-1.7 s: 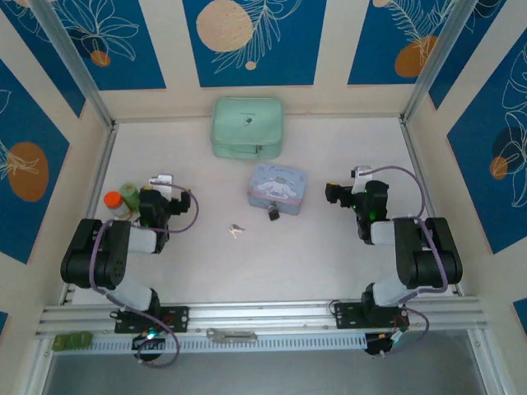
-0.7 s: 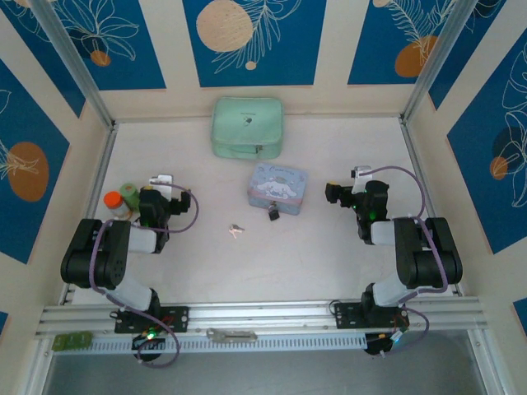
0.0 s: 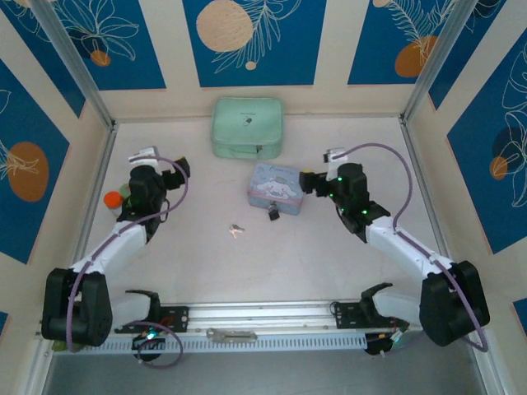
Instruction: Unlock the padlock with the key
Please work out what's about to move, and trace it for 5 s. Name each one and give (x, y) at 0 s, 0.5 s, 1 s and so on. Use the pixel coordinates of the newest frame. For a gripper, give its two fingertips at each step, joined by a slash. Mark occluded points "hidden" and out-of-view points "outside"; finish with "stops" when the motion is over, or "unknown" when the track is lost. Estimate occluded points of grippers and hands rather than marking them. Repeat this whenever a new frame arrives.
silver keys on a ring: (236, 230) hidden hidden hidden (236, 230) (236, 230) (236, 230) (238, 229) (243, 226) (248, 223) (247, 213)
robot's left gripper: (152, 167)/(180, 160) (171, 190)/(194, 179) (161, 196)/(183, 183) (162, 197)/(184, 184) (160, 196)/(182, 183) (161, 196)/(182, 183) (172, 199)/(190, 183) (174, 200)/(191, 184) (201, 210)/(216, 194) (217, 208)/(228, 196) (235, 204)/(241, 195)
robot's right gripper: (306, 172)/(333, 168) (231, 224)/(245, 211) (231, 243)/(243, 230) (224, 243)/(238, 232) (204, 251)/(219, 240) (228, 223)/(237, 213) (227, 229)/(234, 219) (231, 230)/(235, 224) (239, 235)/(240, 234) (254, 218)/(254, 218) (251, 208)/(251, 208)

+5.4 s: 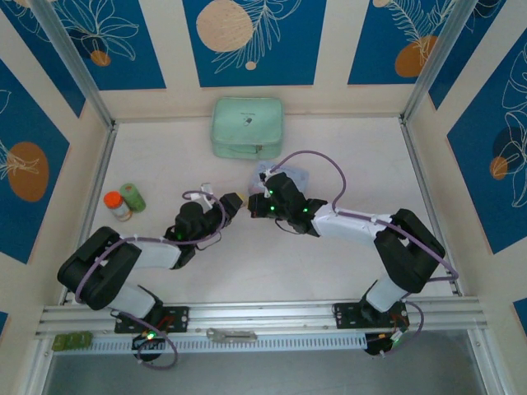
silver keys on a ring: (246, 206) (245, 204) (245, 204) (250, 205) (256, 206) (260, 206) (259, 206) (257, 202) (257, 195) (259, 193) (256, 189)
robot's left gripper: (239, 204)/(243, 197) (241, 202)/(242, 199) (238, 202)/(238, 201) (241, 200)/(241, 200) (252, 195)/(252, 195) (255, 198)/(256, 198) (255, 196)/(255, 196) (244, 189)/(254, 191) (244, 193)/(256, 189) (250, 194)/(259, 180) (254, 193)/(258, 183)
robot's right gripper: (251, 201)/(252, 201) (251, 200)/(251, 200) (250, 200)/(251, 200) (247, 198)/(261, 195) (263, 191)/(270, 188) (260, 200)/(263, 198) (261, 205)/(263, 204) (262, 205)/(262, 205) (264, 206)/(265, 206) (265, 199)/(265, 199) (257, 199)/(257, 199)

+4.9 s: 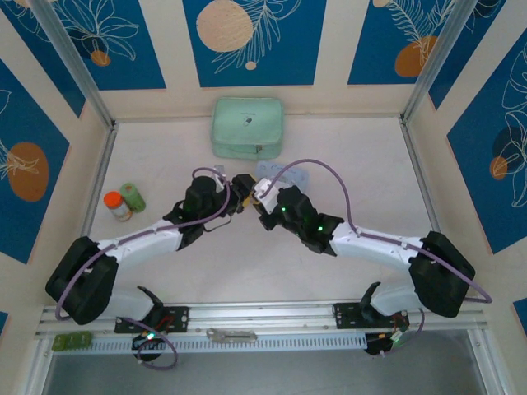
silver keys on a ring: (256, 189) hidden hidden (264, 188) (266, 188) (268, 188) (270, 189) (269, 192) (283, 196) (296, 199) (305, 201)
robot's left gripper: (253, 193)/(258, 182) (252, 193)/(255, 187) (252, 191)/(253, 191) (253, 188)/(253, 188) (264, 176)/(264, 176) (268, 175)/(268, 175) (268, 176)/(269, 176) (265, 178)/(269, 177) (246, 195)/(262, 193) (259, 211)/(274, 210) (269, 209)/(280, 209)
robot's right gripper: (258, 199)/(258, 199) (260, 195)/(261, 195) (258, 197)/(259, 197) (270, 191)/(282, 180) (279, 182)/(285, 181) (271, 185)/(273, 184) (268, 186)/(269, 186) (269, 187)/(269, 187) (284, 195)/(284, 195) (306, 196)/(306, 196) (306, 194)/(307, 194)

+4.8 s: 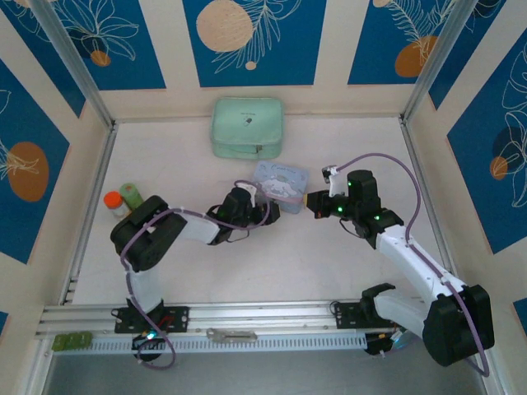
silver keys on a ring: (305, 202) (305, 201) (305, 200) (306, 199) (310, 212) (310, 221) (308, 222) (305, 220) (303, 218) stops
small black padlock: (273, 212) (275, 212) (279, 213) (287, 213) (293, 210) (296, 207) (296, 206) (296, 205) (296, 204) stops
blue cartoon tin box: (279, 187) (280, 187) (281, 187) (281, 186) (285, 185) (288, 181) stops
robot's left gripper: (265, 211)/(279, 211) (272, 208)/(282, 208) (276, 209)/(283, 209) (285, 210)/(286, 210) (291, 209)/(292, 208) (295, 204)/(296, 203) (295, 202)/(296, 201) stops
robot's right gripper: (307, 197)/(307, 197) (307, 193)/(307, 193) (307, 194)/(308, 194) (310, 194)/(310, 194) (314, 208)/(315, 209) (313, 218)/(313, 218) (309, 218)/(309, 218) (304, 218)/(304, 218) (306, 215)/(306, 216) stops

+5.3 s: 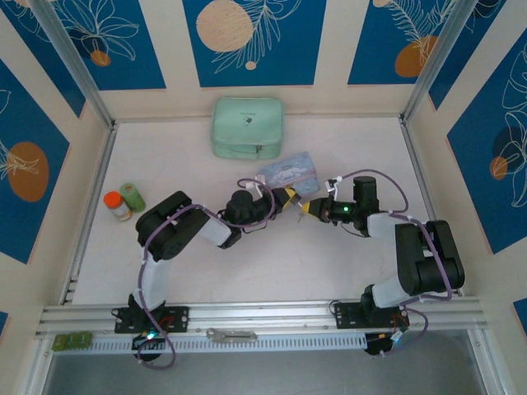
silver keys on a ring: (301, 211) (301, 210) (300, 206) (299, 202) (296, 202) (295, 201) (296, 203) (295, 201) (295, 197) (294, 194) (292, 193)
small black padlock: (294, 197) (295, 196) (293, 192) (292, 190) (289, 191) (288, 191) (289, 192) (288, 190) (288, 186) stops
robot's left gripper: (294, 196)/(294, 195) (294, 194)/(294, 193) (293, 191)/(294, 190) (292, 189)/(293, 189) (289, 190)/(289, 189) (288, 190)/(288, 189) (290, 191)/(290, 191) (288, 187)/(288, 186) (285, 183)/(285, 182) (289, 185)/(289, 184) (289, 183)/(289, 182)
robot's right gripper: (303, 208)/(303, 208) (303, 205)/(303, 205) (303, 201)/(303, 201) (302, 198)/(302, 198) (298, 199)/(298, 199) (297, 199)/(297, 199) (299, 200)/(299, 200) (295, 195)/(296, 195) (293, 192)/(293, 192) (296, 192)/(296, 192) (293, 188)/(293, 188)

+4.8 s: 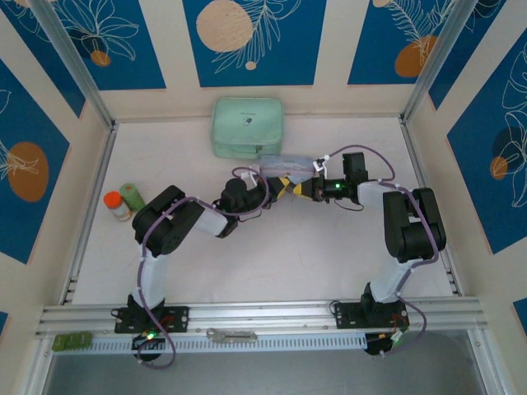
silver keys on a ring: (293, 193) (291, 193) (290, 193) (289, 189) (284, 185) (282, 183) (283, 191) (290, 211) (294, 225) (292, 232) (291, 237)
small black padlock: (289, 186) (287, 185) (287, 185) (285, 183) (281, 176) (279, 174) (281, 183) (286, 202) (290, 216) (288, 224) (286, 230)
blue cartoon tin box: (287, 170) (287, 172) (287, 172) (285, 170) (280, 164) (277, 160) (278, 166) (284, 180) (291, 192) (292, 198) (292, 202)
robot's left gripper: (290, 186)/(290, 185) (288, 185)/(288, 184) (288, 186)/(289, 186) (287, 182)/(287, 182) (283, 178)/(283, 178) (279, 173)/(279, 172) (280, 181)/(281, 180) (285, 200)/(285, 199) (289, 215)/(289, 214) (286, 221)/(286, 220) (278, 227)/(286, 222)
robot's right gripper: (294, 191)/(294, 191) (292, 190)/(292, 190) (292, 193)/(293, 193) (290, 188)/(290, 188) (286, 183)/(286, 183) (284, 176)/(284, 177) (286, 183)/(284, 191) (291, 203)/(289, 216) (301, 215)/(304, 228) (307, 214)/(315, 225) (306, 209)/(318, 216)

